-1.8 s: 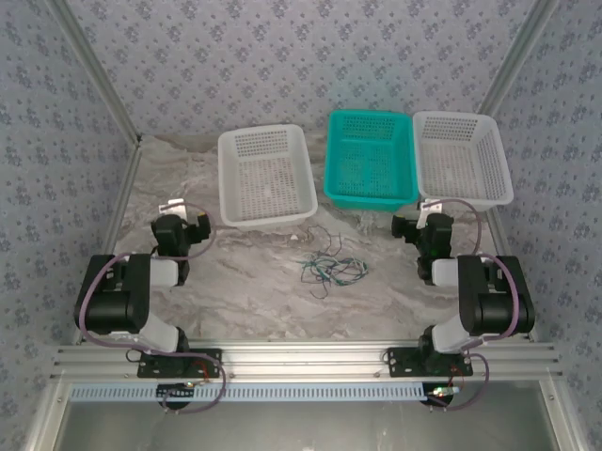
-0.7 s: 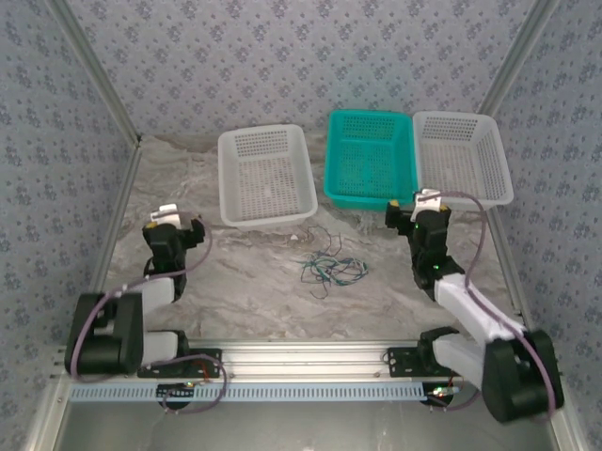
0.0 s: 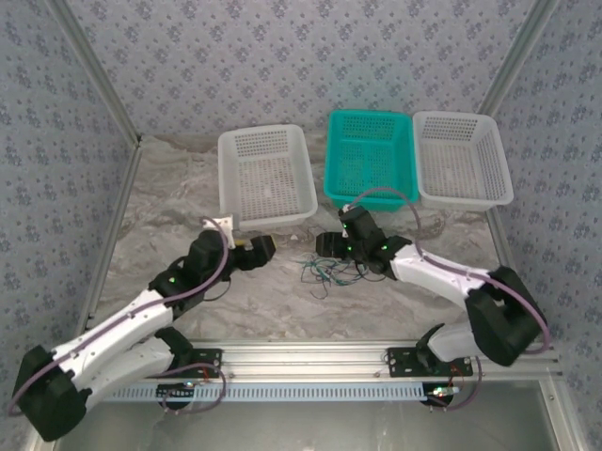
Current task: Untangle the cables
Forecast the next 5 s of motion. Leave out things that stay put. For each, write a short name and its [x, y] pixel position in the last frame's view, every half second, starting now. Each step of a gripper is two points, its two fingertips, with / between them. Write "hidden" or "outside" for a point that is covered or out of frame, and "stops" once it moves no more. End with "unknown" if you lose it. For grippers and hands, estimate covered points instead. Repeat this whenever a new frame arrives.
thin purple cable: [326, 259] [326, 259] [324, 260] [313, 260] [307, 256] [290, 243] [263, 241] [276, 256] [286, 268] stops
thin purple cable: [327, 272] [327, 275] [326, 278] [321, 284] [316, 286] [313, 285] [314, 266] [321, 270] [326, 274] stops
thin purple cable: [334, 268] [334, 269] [335, 271] [334, 275] [337, 276] [340, 276] [340, 267] [343, 258] stops
green cable: [334, 271] [334, 272] [334, 274] [331, 277] [333, 279] [338, 279] [339, 271] [341, 261] stops
white cable: [336, 268] [336, 269] [336, 271] [334, 274] [337, 275] [341, 275] [342, 267] [343, 257] stops
robot's left gripper: [243, 243]/[270, 239] [260, 241]/[287, 236] [280, 244]/[301, 230] [301, 239]/[301, 239] [297, 239]/[298, 238] [244, 199]/[245, 199] [187, 217]/[188, 216] [213, 245]/[226, 238] [288, 238]/[304, 261] [311, 227]/[325, 248] [317, 229]/[325, 238]
robot's right gripper: [321, 242]/[343, 243] [325, 246]/[326, 246] [311, 245]/[312, 245] [299, 252]/[299, 252] [298, 265]/[309, 258] [322, 266]/[329, 264] [331, 254]/[333, 253] [342, 247]/[343, 247] [337, 241]/[337, 240] [332, 245]/[332, 245] [331, 245]/[331, 244]

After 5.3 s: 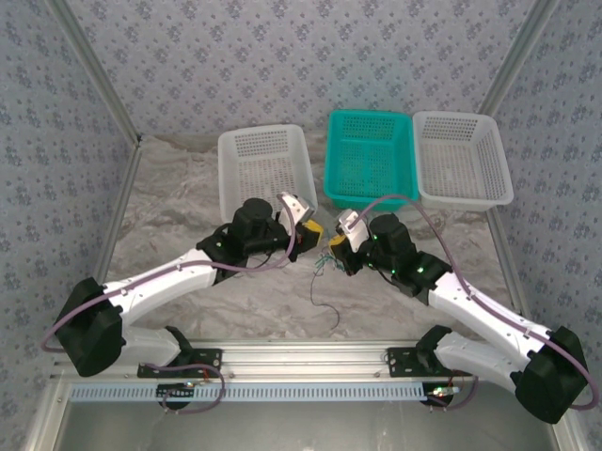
thin purple cable: [286, 263] [286, 263] [286, 265] [281, 257] [283, 253] [283, 253] [284, 252] [288, 251] [292, 252] stops
thin purple cable: [326, 275] [326, 274] [317, 265] [310, 248] [313, 241] [313, 241] [314, 241] [317, 242] [318, 249] [316, 258] [315, 256]
thin purple cable: [343, 256] [343, 256] [335, 248] [329, 233] [330, 225] [330, 225] [332, 227] [335, 229] [336, 233] [332, 240] [330, 241]
green cable: [340, 257] [340, 257] [333, 249] [326, 235] [327, 228] [327, 228] [329, 229] [334, 232] [337, 237] [330, 242] [327, 242]
white cable: [342, 254] [342, 253] [336, 245] [330, 231] [332, 225] [332, 225] [334, 225] [339, 225] [341, 229] [335, 235] [331, 236]
robot's left gripper: [321, 229]/[323, 232] [327, 237]/[331, 244] [322, 238]/[322, 238] [294, 213]/[294, 214] [293, 229]/[297, 233] [288, 225]/[297, 234] [286, 225]/[300, 237] [271, 220]/[292, 231] [283, 219]/[303, 235] [298, 228]/[305, 244] [295, 227]/[298, 234]
robot's right gripper: [331, 243]/[331, 243] [332, 242]/[333, 242] [326, 237]/[331, 233] [354, 251]/[360, 250] [354, 230]/[375, 228] [344, 225]/[360, 226] [347, 222]/[352, 222] [356, 225]/[357, 225] [365, 234]/[366, 234] [359, 229]/[359, 229] [357, 228]/[357, 227]

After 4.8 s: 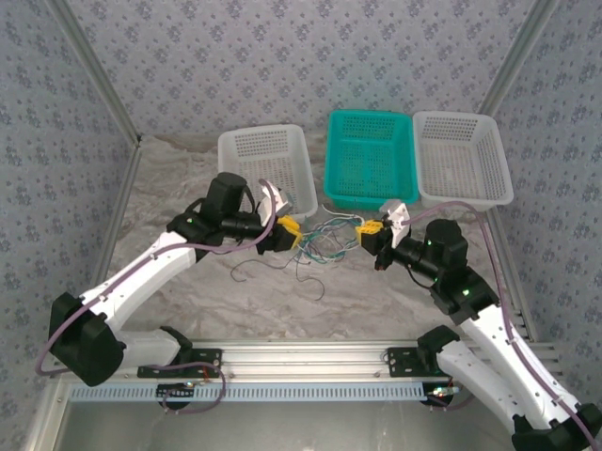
thin purple cable: [295, 256] [295, 256] [295, 256] [289, 229] [281, 214] [274, 211] [260, 203] [245, 201] [214, 203] [229, 185] [249, 165]
thin purple cable: [315, 256] [315, 256] [315, 256] [309, 233] [314, 225] [327, 231] [348, 235] [367, 245] [375, 234] [332, 254] [312, 270]
thin purple cable: [330, 241] [330, 241] [330, 241] [323, 226] [332, 222] [351, 228] [375, 234] [394, 244] [399, 240] [354, 254] [331, 264]
green cable: [327, 241] [326, 242] [326, 242] [324, 229] [336, 224] [358, 228] [386, 232] [405, 241] [407, 242] [357, 255] [330, 268]
white cable: [332, 236] [329, 237] [328, 237] [326, 224] [332, 220] [342, 225] [362, 228] [383, 241] [397, 237] [357, 248] [339, 256]
robot's left gripper: [298, 229]/[301, 237] [281, 223]/[286, 233] [289, 223]/[295, 236] [296, 215]/[296, 216] [274, 206]/[275, 206] [239, 197]/[240, 197] [198, 181]/[199, 181] [153, 174]/[154, 174] [116, 165]/[117, 165] [177, 123]/[178, 123] [231, 73]/[232, 73]
robot's right gripper: [357, 228]/[357, 228] [357, 230]/[357, 229] [356, 228]/[356, 228] [363, 222]/[364, 221] [369, 221]/[370, 221] [395, 236]/[395, 236] [418, 246]/[418, 246] [431, 259]/[431, 259] [446, 268]/[446, 269] [388, 259]/[389, 259] [369, 264]/[369, 264]

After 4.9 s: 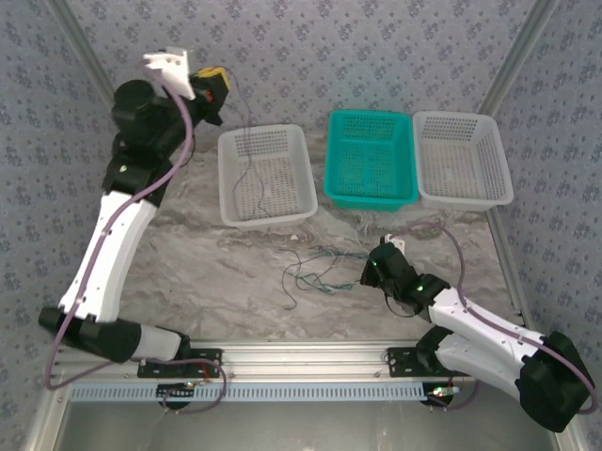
thin purple cable: [248, 162] [252, 176] [256, 191] stops
thin purple cable: [312, 271] [312, 266] [312, 262] [315, 245] [317, 238] [316, 235] [311, 234] [301, 245] [300, 254] [295, 254] [290, 247]
thin purple cable: [331, 265] [331, 259] [331, 254] [332, 235] [335, 228] [335, 225] [337, 229] [345, 261] [343, 297] [336, 294] [327, 285]
green cable: [329, 270] [331, 263] [333, 256] [339, 230] [342, 220] [343, 218] [344, 224] [348, 261] [351, 301] [342, 300] [335, 290]
white cable: [339, 257] [341, 249] [344, 241] [343, 219] [344, 213] [347, 210] [351, 215] [356, 254] [356, 303] [345, 306] [339, 295]
robot's left gripper: [221, 71]/[222, 71] [246, 104]/[247, 104] [233, 137]/[254, 138] [260, 191]/[277, 200] [274, 257]/[287, 265] [280, 242]/[295, 251] [289, 227]/[289, 228] [250, 227]/[251, 227] [269, 227]/[270, 228] [258, 213]/[258, 213] [245, 214]/[246, 214]
robot's right gripper: [370, 265]/[370, 265] [373, 260]/[373, 260] [371, 247]/[371, 247] [369, 218]/[370, 218] [375, 210]/[375, 210] [377, 208]/[377, 208] [390, 213]/[390, 213] [387, 257]/[388, 258] [386, 259]/[400, 269] [346, 258]/[371, 259] [359, 260]/[364, 261]

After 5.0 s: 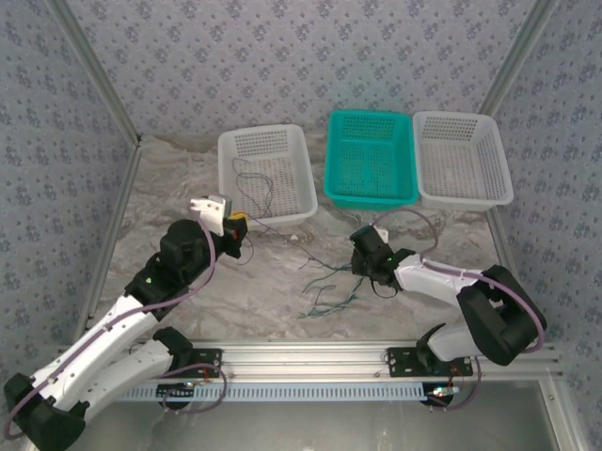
thin purple cable: [290, 246] [288, 246] [281, 245] [274, 245] [277, 257] [275, 260] [260, 246] [241, 259] [240, 260] [226, 229] [233, 152]
thin purple cable: [326, 284] [323, 280] [348, 273] [375, 268] [364, 282] [358, 285] [375, 269] [411, 278] [403, 285] [386, 283] [386, 283]
green cable: [335, 288] [331, 286] [353, 278] [377, 272] [373, 287] [373, 292] [390, 287] [421, 293] [417, 294] [403, 290] [403, 289]
white cable: [339, 294] [334, 292] [370, 288] [408, 285] [396, 294] [393, 296] [406, 292] [426, 301] [421, 303] [414, 300] [413, 298]
robot's left gripper: [244, 214]/[245, 214] [241, 215]/[242, 215] [203, 226]/[203, 226] [182, 234]/[183, 233] [216, 236]/[217, 236] [209, 236]/[210, 236] [161, 231]/[162, 230] [129, 247]/[130, 247] [152, 240]/[153, 239] [167, 175]/[168, 174] [180, 82]/[181, 82]
robot's right gripper: [359, 260]/[365, 261] [351, 261]/[360, 263] [375, 253]/[375, 254] [423, 259]/[424, 260] [370, 259]/[384, 263] [341, 284]/[368, 282] [366, 274]/[367, 274] [420, 278]/[421, 279] [407, 271]/[408, 272] [370, 259]/[388, 269] [359, 242]/[385, 256]

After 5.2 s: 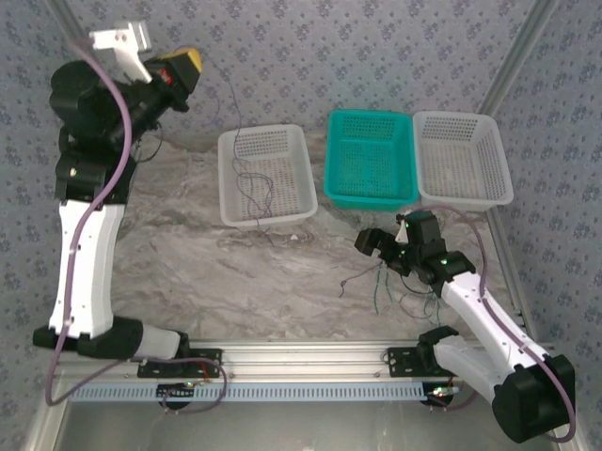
thin purple cable: [235, 127] [236, 102] [246, 146] [257, 176] stops
thin purple cable: [386, 283] [386, 283] [386, 283] [386, 283] [386, 283] [386, 281] [390, 271] [381, 264] [376, 259] [369, 264] [362, 272]
green cable: [403, 288] [403, 288] [403, 288] [403, 288] [403, 286] [404, 284] [407, 275] [390, 267] [384, 262] [381, 275] [378, 291]
white cable: [413, 298] [413, 298] [413, 298] [413, 298] [413, 296] [413, 293] [420, 281] [406, 274] [400, 267] [398, 274] [397, 284]
robot's left gripper: [194, 53]/[195, 53] outside [227, 53]/[228, 53] [236, 136]/[254, 133] [249, 132]/[274, 139] [309, 229]/[323, 257] [315, 249]/[328, 274] [341, 258]/[352, 280] [353, 261]/[358, 270] [347, 244]/[347, 245] [326, 247]/[326, 247]
robot's right gripper: [358, 242]/[383, 257] [355, 242]/[380, 256] [355, 243]/[380, 257] [357, 246]/[382, 261] [378, 242]/[405, 260] [387, 253]/[405, 267] [382, 244]/[383, 244] [367, 235]/[367, 235] [367, 231]/[367, 231] [372, 254]/[382, 260] [373, 245]/[401, 255]

